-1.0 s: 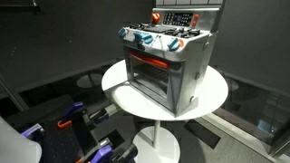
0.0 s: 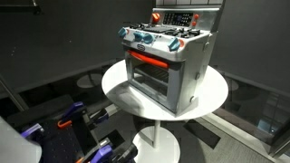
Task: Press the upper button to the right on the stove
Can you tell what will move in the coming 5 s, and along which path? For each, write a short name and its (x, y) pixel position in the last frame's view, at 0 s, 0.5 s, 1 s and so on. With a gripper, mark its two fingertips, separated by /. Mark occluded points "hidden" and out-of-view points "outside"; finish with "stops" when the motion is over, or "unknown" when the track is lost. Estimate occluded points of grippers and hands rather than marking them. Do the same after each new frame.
black robot gripper: outside outside outside outside (184, 5)/(204, 2) (187, 11)/(206, 9) (189, 16)/(208, 16) (192, 18)/(211, 18) (193, 18)/(213, 18) (190, 16)/(209, 15) (176, 11)/(194, 10)

